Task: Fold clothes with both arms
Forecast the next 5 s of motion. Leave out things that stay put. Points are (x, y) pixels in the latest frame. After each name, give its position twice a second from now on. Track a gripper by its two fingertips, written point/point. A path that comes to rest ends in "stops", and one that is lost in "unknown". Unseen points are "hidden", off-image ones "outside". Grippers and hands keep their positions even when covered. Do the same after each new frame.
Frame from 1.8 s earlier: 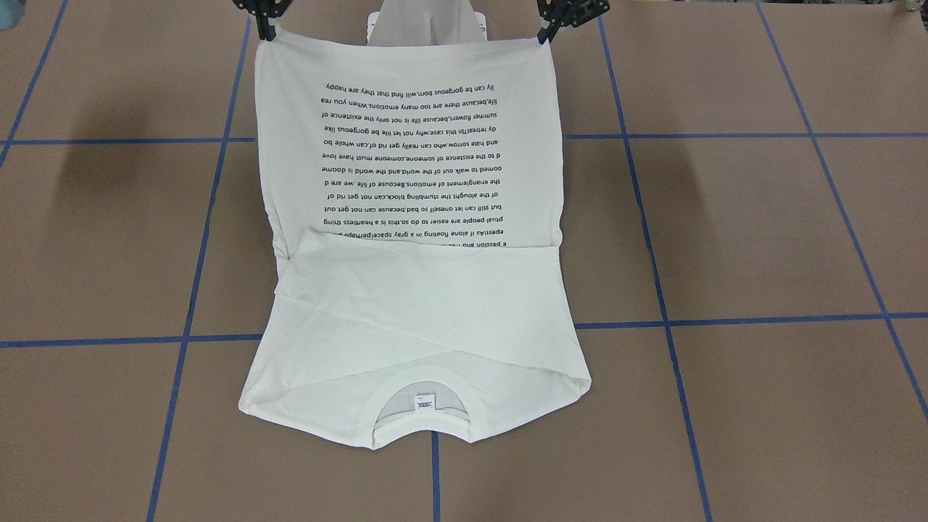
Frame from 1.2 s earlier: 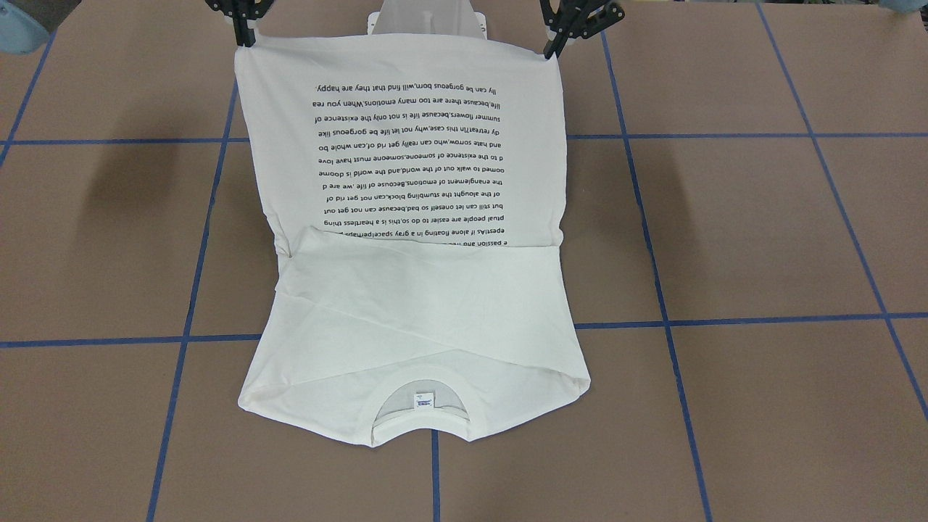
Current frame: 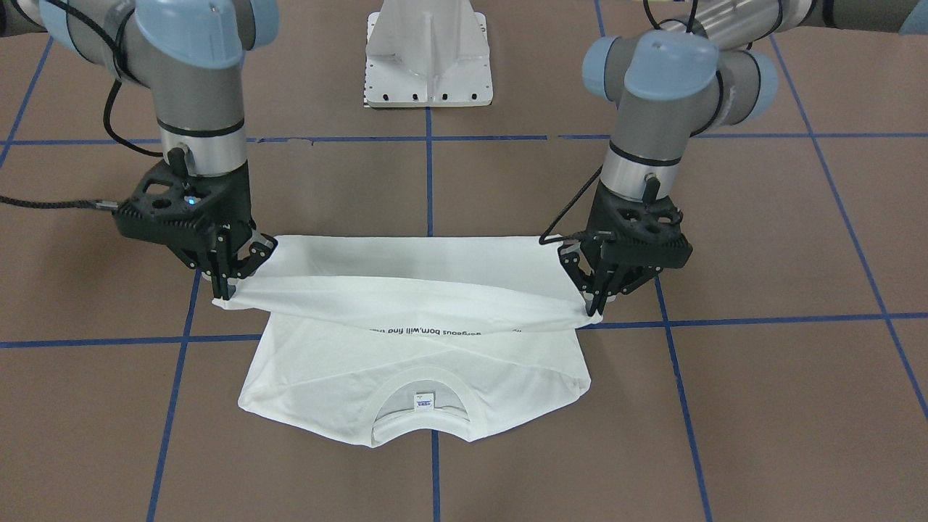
white t-shirt: (419, 339) (419, 338) (419, 336) (419, 336) (419, 336) (418, 336) (417, 335) (438, 338) (485, 343) (533, 349) (551, 360)
robot's left gripper: (594, 314)/(592, 314) (587, 367)/(585, 367) (565, 354)/(563, 354) (567, 353)/(556, 351) (613, 321)/(562, 307) (591, 277)/(546, 262) (567, 261)/(528, 248) (547, 255)/(538, 253) (589, 241)/(587, 240) (693, 336)/(690, 335) (719, 437)/(709, 435)
robot's right gripper: (229, 297)/(225, 296) (246, 370)/(242, 370) (261, 375)/(258, 375) (272, 377)/(250, 373) (281, 361)/(219, 358) (279, 357)/(217, 355) (280, 357)/(218, 355) (280, 356)/(219, 354) (285, 354)/(224, 352) (293, 351)/(232, 350) (316, 344)/(256, 344)

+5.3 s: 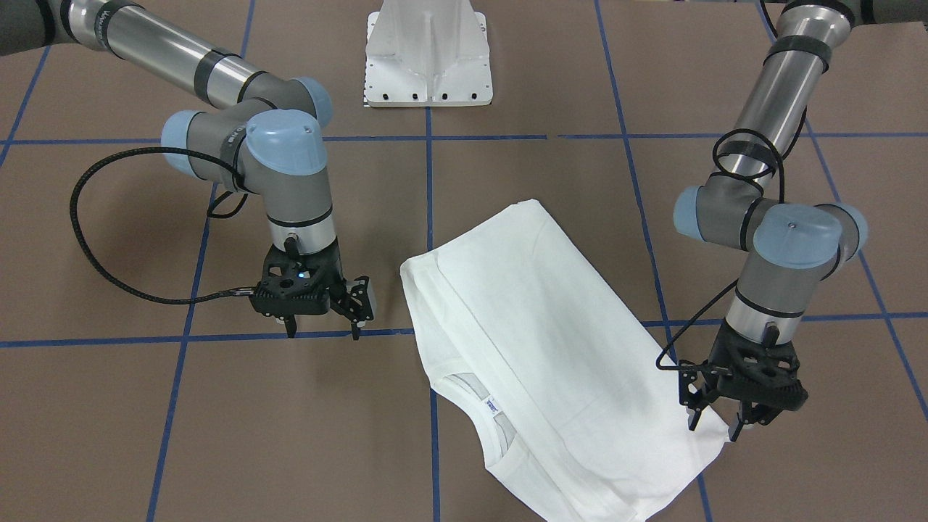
white t-shirt: (557, 368) (558, 368) (559, 368) (560, 368) (552, 367) (509, 357) (465, 348) (460, 342) (454, 336) (448, 331) (448, 331)
robot's left gripper: (730, 436)/(693, 427) (744, 412)/(682, 395) (743, 406)/(682, 390) (742, 405)/(681, 390) (742, 405)/(681, 390) (741, 403)/(681, 389) stops
robot's right gripper: (355, 338)/(297, 336) (452, 358)/(399, 355) (460, 369)/(422, 367) (451, 370)/(415, 369) (441, 370)/(431, 370) (412, 352)/(411, 352) (355, 287)/(353, 287) (363, 250)/(361, 250) (378, 245)/(347, 246) (412, 219)/(360, 220) (419, 186)/(379, 190)

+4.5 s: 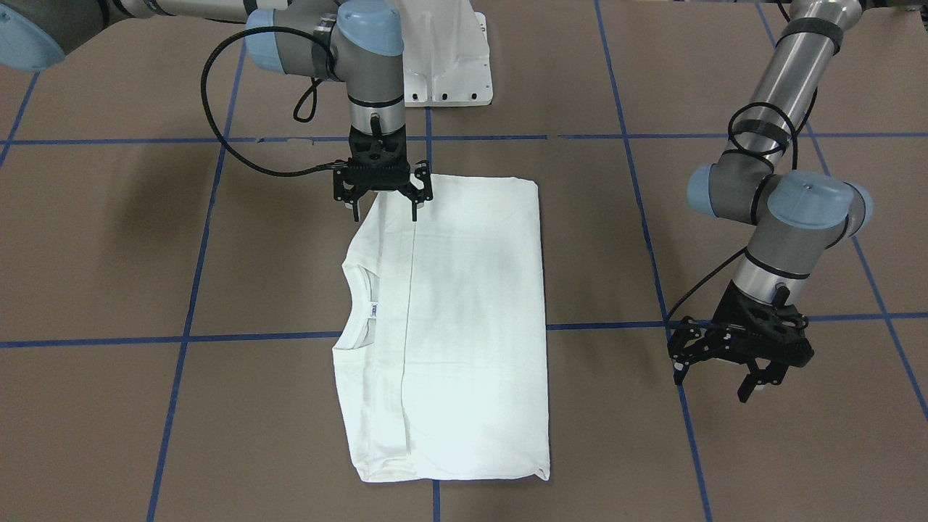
robot's left gripper: (738, 398)/(679, 382) (738, 398)/(678, 382) (735, 397)/(676, 381) (734, 396)/(675, 381) (733, 396)/(675, 381) (733, 396)/(675, 381) (733, 395)/(674, 381) (728, 394)/(670, 379) (712, 388)/(657, 374) stops
robot's right gripper: (412, 220)/(360, 220) (419, 186)/(379, 190) (414, 179)/(392, 183) (415, 180)/(396, 184) (416, 182)/(396, 186) (421, 184)/(400, 188) (419, 184)/(399, 188) (406, 184)/(405, 184) (362, 173)/(362, 173) (350, 171)/(330, 172) (381, 199)/(331, 203)

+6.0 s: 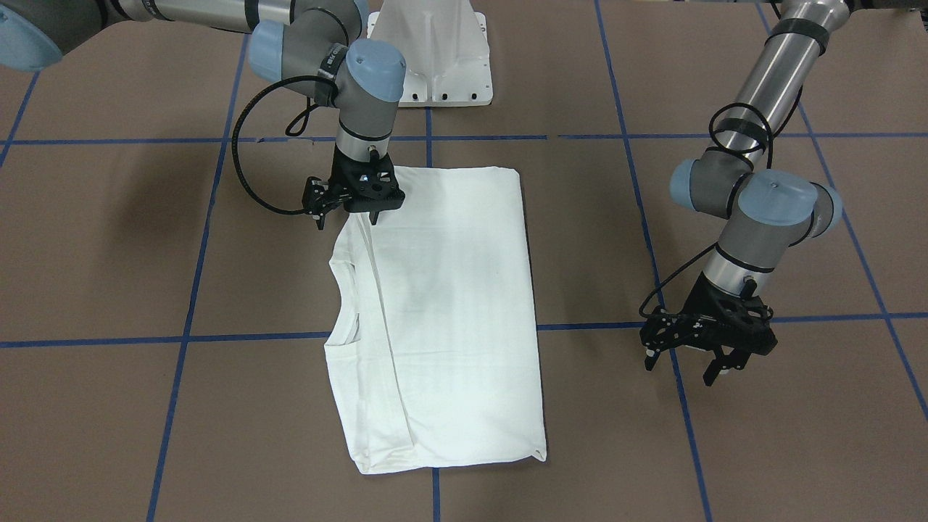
robot's left gripper: (703, 382)/(649, 368) (703, 382)/(649, 368) (702, 382)/(648, 367) (701, 382)/(647, 367) (701, 381)/(647, 367) (705, 378)/(651, 364) (705, 378)/(652, 363) (702, 377)/(649, 362) (700, 376)/(647, 361) (696, 375)/(642, 359) (653, 341)/(602, 322)
robot's right gripper: (370, 222)/(322, 227) (363, 225)/(316, 229) (322, 248)/(272, 251) (302, 269)/(247, 272) (367, 296)/(312, 302) (384, 326)/(332, 334) (370, 334)/(317, 341) (353, 345)/(298, 353) (311, 359)/(255, 366) (248, 383)/(185, 393) (284, 340)/(222, 349)

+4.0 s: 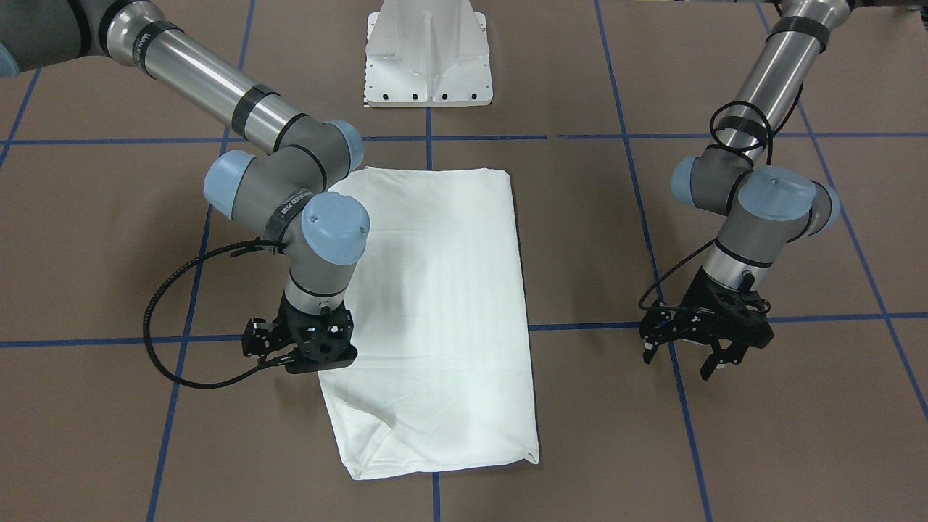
robot's left gripper: (700, 376)/(647, 361) (697, 376)/(644, 360) (660, 348)/(608, 329) (584, 243)/(543, 220) (527, 180)/(491, 161) (514, 188)/(479, 173) (501, 189)/(486, 183) (506, 190)/(485, 183) (503, 189)/(485, 182) (494, 186)/(493, 186) (493, 186)/(493, 185)
robot's right gripper: (319, 355)/(263, 362) (248, 383)/(184, 392) (280, 348)/(218, 357) (312, 243)/(262, 246) (342, 189)/(301, 194) (343, 186)/(303, 191) (343, 187)/(303, 192) (343, 187)/(303, 192) (341, 192)/(304, 195) (345, 199)/(318, 193) (375, 195)/(354, 186)

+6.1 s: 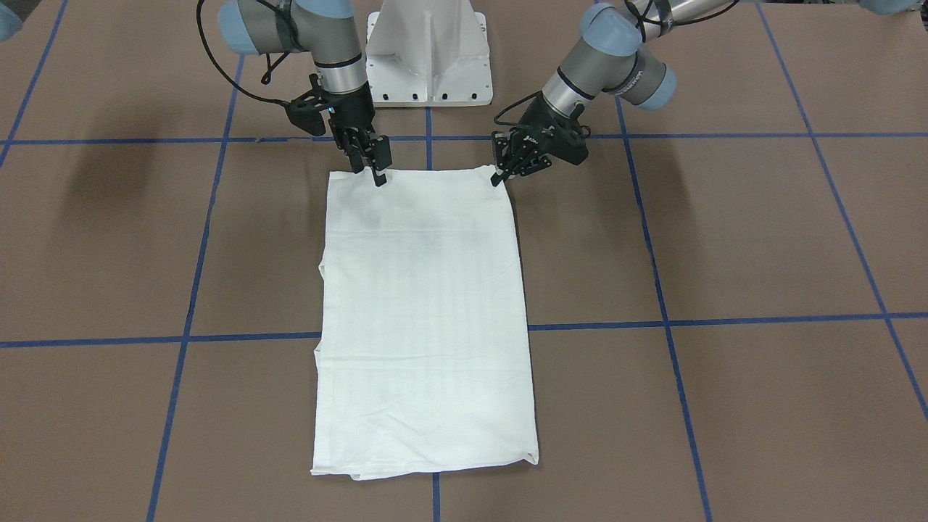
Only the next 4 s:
white t-shirt: (425, 323) (425, 323) (425, 322) (426, 320) (426, 306) (427, 239) (429, 203) (431, 231) (433, 260)
robot's left gripper: (494, 186)/(493, 185) (494, 186)/(493, 186) (494, 186)/(493, 185) (493, 185)/(492, 185) (490, 166)/(489, 165) (488, 99)/(488, 99) (478, 71)/(478, 70) (499, 146)/(498, 146) (515, 230)/(514, 230)
robot's right gripper: (381, 185)/(360, 173) (382, 187)/(360, 175) (388, 187)/(368, 175) (382, 186)/(378, 184) (376, 176)/(374, 175) (369, 102)/(367, 101) (367, 93)/(364, 92) (374, 138)/(372, 138) (376, 199)/(373, 198)

